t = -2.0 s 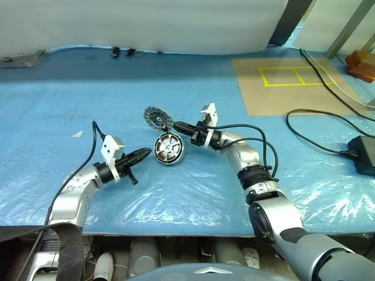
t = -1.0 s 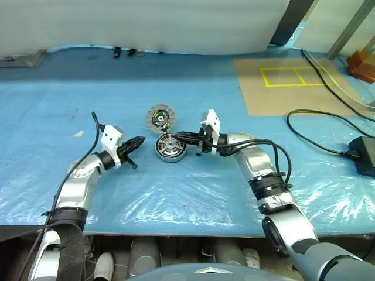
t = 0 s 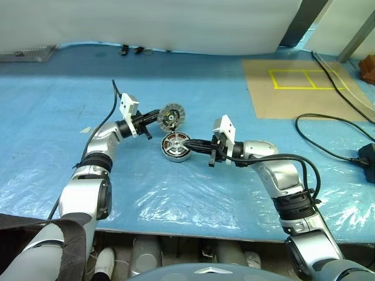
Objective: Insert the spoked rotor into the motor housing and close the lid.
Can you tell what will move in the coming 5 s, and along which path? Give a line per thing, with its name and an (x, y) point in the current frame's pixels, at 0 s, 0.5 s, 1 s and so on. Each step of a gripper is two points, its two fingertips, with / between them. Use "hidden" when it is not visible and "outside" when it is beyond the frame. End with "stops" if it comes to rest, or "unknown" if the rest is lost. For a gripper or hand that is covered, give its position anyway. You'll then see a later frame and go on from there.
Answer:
round grey motor lid: (171, 118) (180, 120) (186, 125) (185, 132) (185, 140) (184, 141) (182, 139) (179, 140) (178, 140) stops
left gripper: (162, 112)/(161, 110) (176, 115)/(175, 112) (182, 123)/(181, 121) (183, 131)/(182, 129) (184, 139)/(183, 137) (183, 139)/(182, 137) (175, 136)/(174, 134) (153, 142)/(152, 140) (150, 147)/(148, 145) (151, 148)/(149, 147) (152, 149)/(151, 147)
right gripper: (182, 144)/(183, 142) (192, 150)/(193, 148) (203, 153)/(204, 150) (200, 149)/(201, 146) (197, 144)/(199, 142) (191, 137)/(193, 135) (184, 137)/(186, 133) (174, 138)/(180, 128) (169, 146)/(179, 128) (169, 146)/(178, 129) (170, 145)/(177, 131)

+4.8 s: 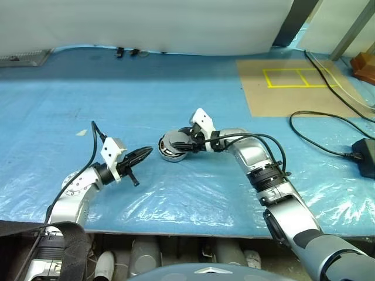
round grey motor lid: (177, 142) (173, 142) (171, 143) (168, 144) (167, 144) (167, 146) stops
left gripper: (153, 149)/(151, 147) (152, 150)/(150, 148) (151, 152)/(149, 150) (149, 153)/(148, 152) (149, 154)/(147, 152) (149, 153)/(147, 151) (149, 152)/(148, 150) (154, 148)/(152, 146) (161, 144)/(159, 142) (166, 144)/(164, 141) (167, 144)/(165, 142)
right gripper: (171, 145)/(178, 131) (168, 146)/(175, 131) (164, 146)/(172, 132) (160, 147)/(168, 132) (159, 148)/(167, 134) (158, 149)/(167, 136) (156, 150)/(167, 137) (158, 151)/(168, 137) (158, 151)/(168, 136) (158, 153)/(169, 135) (163, 155)/(174, 134)

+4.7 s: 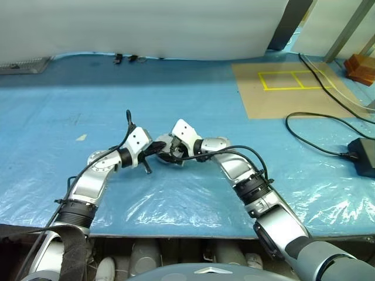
round grey motor lid: (169, 147) (169, 147) (169, 147) (169, 147) (168, 147) (163, 146) (164, 143) (167, 126) (170, 111) (161, 110) (154, 114)
round silver motor housing: (169, 150) (169, 150) (169, 150) (169, 150) (168, 150) (165, 150) (165, 146) (168, 129) (170, 114) (162, 113) (155, 117)
left gripper: (166, 144)/(165, 142) (168, 144)/(166, 142) (168, 144)/(166, 142) (168, 144)/(167, 142) (168, 145)/(166, 142) (166, 141)/(164, 139) (159, 137)/(158, 136) (140, 122)/(139, 126) (154, 115)/(153, 123) (158, 107)/(158, 119) (164, 106)/(162, 118)
right gripper: (157, 155)/(170, 134) (167, 155)/(177, 133) (175, 153)/(186, 143) (176, 149)/(185, 149) (166, 143)/(175, 152) (171, 141)/(174, 150) (173, 139)/(175, 146) (176, 123)/(178, 132) (180, 110)/(181, 119) (172, 109)/(173, 118) (166, 113)/(168, 121)

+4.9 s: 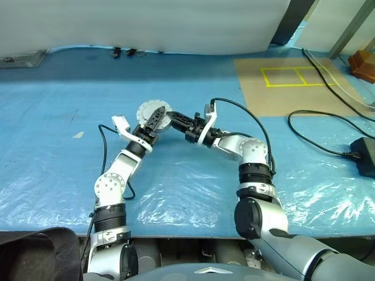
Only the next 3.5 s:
round grey motor lid: (154, 115) (154, 113) (151, 115) (108, 116) (84, 120) (62, 130) (50, 138) (49, 143)
round silver motor housing: (155, 117) (155, 116) (151, 117) (109, 119) (86, 124) (64, 133) (52, 141) (52, 146)
left gripper: (164, 106)/(162, 118) (164, 105)/(161, 117) (158, 107)/(157, 118) (111, 108)/(113, 118) (85, 109)/(88, 121) (60, 115)/(67, 129) (52, 124)/(59, 139) (25, 142)/(36, 156)
right gripper: (166, 113)/(168, 121) (166, 112)/(168, 120) (174, 103)/(176, 116) (176, 103)/(180, 114) (173, 107)/(176, 115) (169, 115)/(172, 119) (166, 124)/(169, 128) (166, 125)/(169, 129)

